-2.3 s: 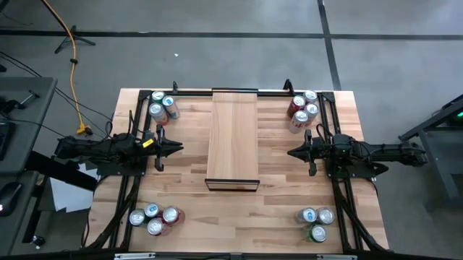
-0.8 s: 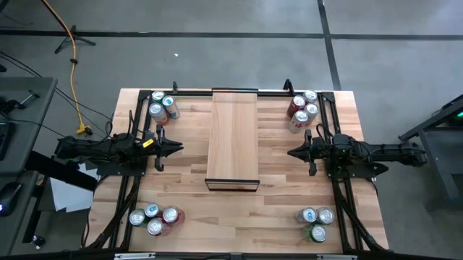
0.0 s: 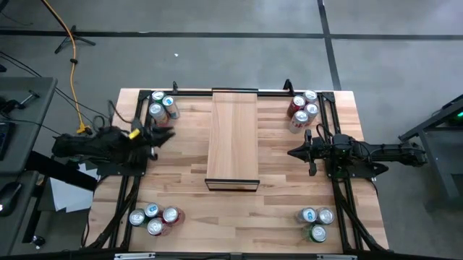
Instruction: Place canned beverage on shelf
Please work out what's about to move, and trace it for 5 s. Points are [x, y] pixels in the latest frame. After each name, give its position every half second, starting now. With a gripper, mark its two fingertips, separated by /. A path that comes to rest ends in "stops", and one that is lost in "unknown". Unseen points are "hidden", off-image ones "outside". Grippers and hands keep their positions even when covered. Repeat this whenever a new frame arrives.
slim silver and blue can: [171, 107] [171, 107] [171, 107] [171, 107] [171, 108] [173, 109] [175, 110] [176, 110] [176, 111] [179, 105] [184, 94]
robot's left gripper: [174, 125]/[174, 129] [166, 83]/[178, 90] [155, 88]/[168, 92] [162, 97]/[174, 102] [162, 97]/[174, 102] [164, 99]/[176, 104] [169, 102]/[180, 107] [168, 103]/[179, 108] [167, 104]/[179, 108] [170, 107]/[181, 110] [169, 102]/[176, 105]

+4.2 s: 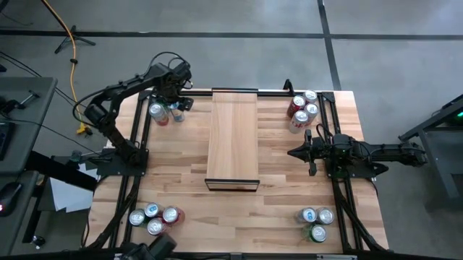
slim silver and blue can: [176, 111] [181, 100] [186, 90] [202, 84] [220, 101] [221, 103] [222, 104] [222, 104] [224, 101] [227, 97] [230, 96]
robot's left gripper: [169, 107]/[180, 110] [172, 107]/[179, 110] [165, 89]/[172, 93] [193, 78]/[198, 84] [212, 94]/[216, 101] [213, 95]/[216, 102] [213, 96]/[217, 103] [213, 94]/[216, 102] [211, 89]/[214, 97] [218, 87]/[220, 95] [222, 86]/[224, 94]
robot's right gripper: [287, 153]/[287, 153] [287, 153]/[287, 153] [287, 153]/[287, 153] [287, 153]/[287, 153] [287, 153]/[287, 153] [287, 153]/[287, 153] [310, 121]/[310, 121] [268, 114]/[268, 111] [238, 114]/[244, 100] [233, 107]/[236, 91] [226, 109]/[228, 93]

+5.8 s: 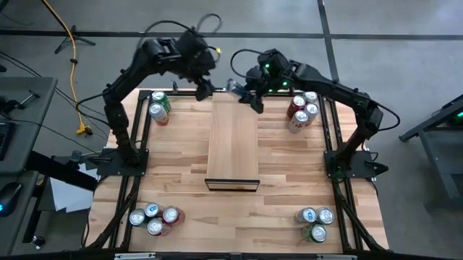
slim silver and blue can: [239, 91] [250, 100] [253, 94] [232, 93] [228, 95] [226, 98] [225, 96] [219, 89] stops
robot's left gripper: [208, 74]/[212, 85] [208, 67]/[213, 76] [208, 79]/[211, 86] [197, 76]/[200, 86] [217, 84]/[219, 93] [227, 84]/[230, 93] [228, 85]/[229, 90] [213, 75]/[215, 79] [219, 79]/[221, 84] stops
robot's right gripper: [241, 101]/[242, 93] [255, 113]/[256, 105] [249, 101]/[252, 93] [226, 98]/[229, 92] [224, 102]/[226, 95] [223, 105]/[225, 98] [223, 107]/[225, 97] [235, 96]/[239, 86] [241, 93]/[245, 83] stops

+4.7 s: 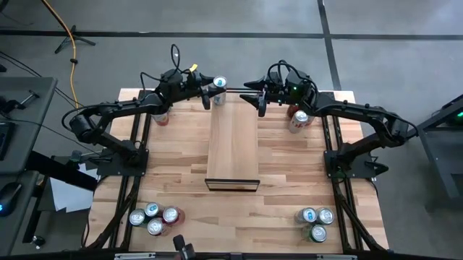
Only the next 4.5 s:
robot's left gripper: [220, 80]/[222, 86] [218, 78]/[223, 87] [210, 69]/[216, 81] [194, 67]/[195, 81] [185, 68]/[186, 83] [202, 95]/[200, 109] [196, 116]/[197, 130] stops
robot's right gripper: [241, 95]/[244, 85] [241, 95]/[244, 86] [241, 95]/[244, 86] [254, 98]/[257, 89] [267, 101]/[269, 93] [268, 115]/[267, 106] [276, 170]/[280, 165] [294, 205]/[304, 199] [308, 211]/[318, 201] [304, 217]/[315, 209]

